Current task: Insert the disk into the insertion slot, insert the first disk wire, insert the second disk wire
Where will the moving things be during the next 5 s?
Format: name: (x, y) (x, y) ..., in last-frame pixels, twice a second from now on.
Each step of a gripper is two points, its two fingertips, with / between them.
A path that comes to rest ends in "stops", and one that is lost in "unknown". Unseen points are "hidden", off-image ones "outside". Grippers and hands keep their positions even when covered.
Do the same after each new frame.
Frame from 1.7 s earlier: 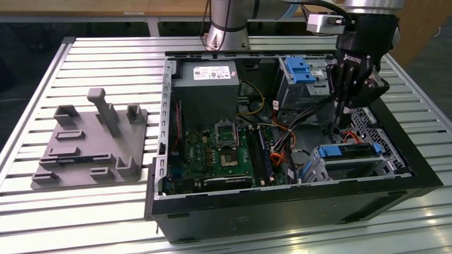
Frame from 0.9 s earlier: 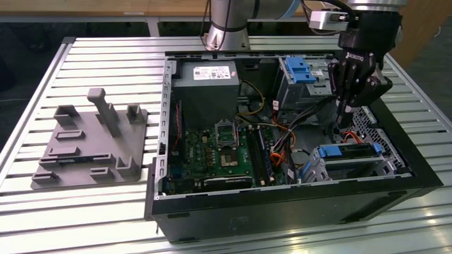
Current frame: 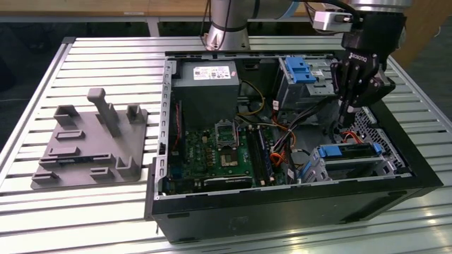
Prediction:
black disk power cable connector: (344, 124) (344, 125) (344, 126) (345, 127) (346, 129) (347, 132) (348, 134) (349, 136) stops
gripper: (343, 123)/(344, 125) (342, 122)/(344, 123) (343, 122)/(345, 124) (344, 124)/(345, 125) (344, 126)/(346, 128) (344, 128)/(346, 129) (345, 129)/(346, 131) (348, 136)/(349, 138) stops

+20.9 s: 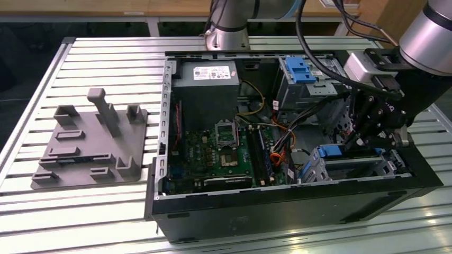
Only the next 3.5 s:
gripper: (349, 147)/(350, 149) (351, 141)/(355, 147) (356, 132)/(362, 141) (363, 123)/(369, 132) (365, 121)/(370, 131) stops

